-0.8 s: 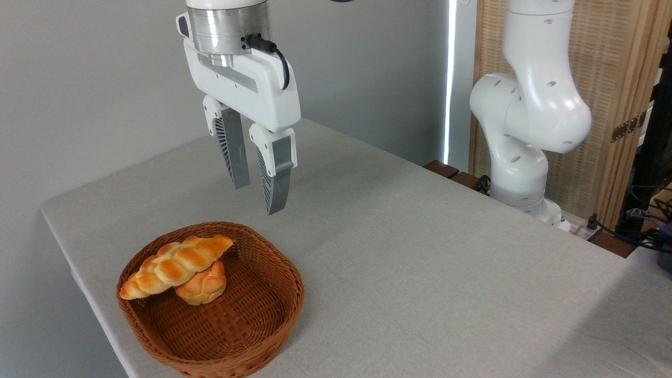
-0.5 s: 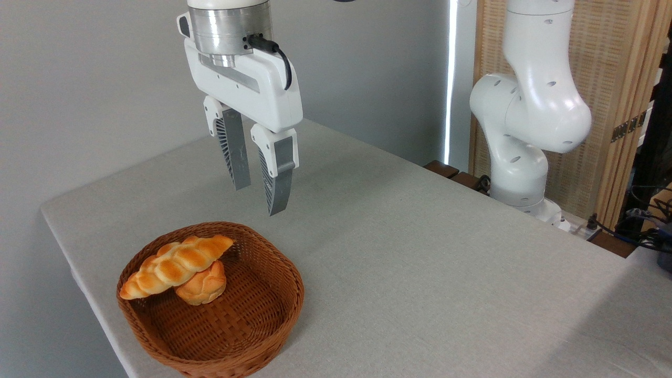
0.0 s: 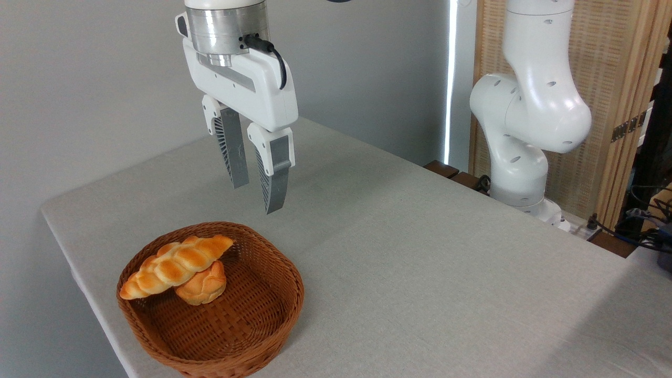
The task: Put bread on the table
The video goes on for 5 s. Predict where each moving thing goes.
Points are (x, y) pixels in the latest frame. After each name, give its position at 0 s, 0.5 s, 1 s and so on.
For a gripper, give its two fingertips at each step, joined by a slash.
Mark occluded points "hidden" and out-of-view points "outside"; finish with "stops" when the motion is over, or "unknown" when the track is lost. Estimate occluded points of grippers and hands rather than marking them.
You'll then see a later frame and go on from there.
long braided bread: (175, 266) (175, 266) (175, 266) (175, 266) (175, 266) (175, 266) (175, 266) (175, 265) (175, 265) (173, 262) (181, 243)
gripper: (240, 186)/(274, 212) (232, 183)/(266, 209) (177, 194)/(207, 223) (163, 211)/(190, 241) (159, 230)/(182, 260) (159, 243)/(180, 272) (161, 249)/(179, 278) (163, 252)/(177, 276) (164, 255)/(175, 271) (162, 251)/(173, 266) (170, 231)/(181, 245)

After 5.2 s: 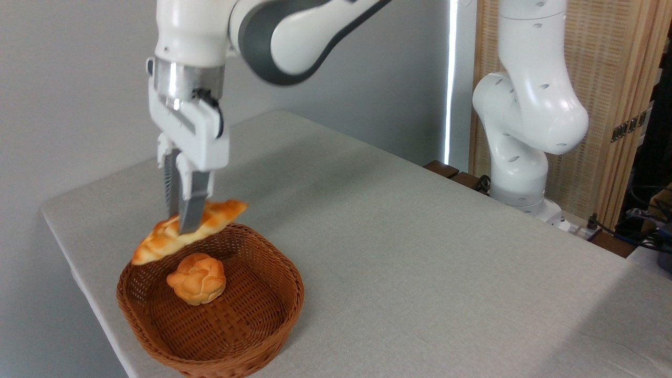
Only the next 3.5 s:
long braided bread: (187, 231) (271, 186) (300, 180) (303, 181) (313, 223) (323, 258) (326, 265) (327, 266)
gripper: (176, 218)/(188, 232) (256, 175)/(269, 188) (285, 170)/(299, 184) (288, 172)/(302, 186) (286, 171)/(304, 188) (274, 164)/(298, 185) (242, 161)/(275, 184) (230, 164)/(266, 186)

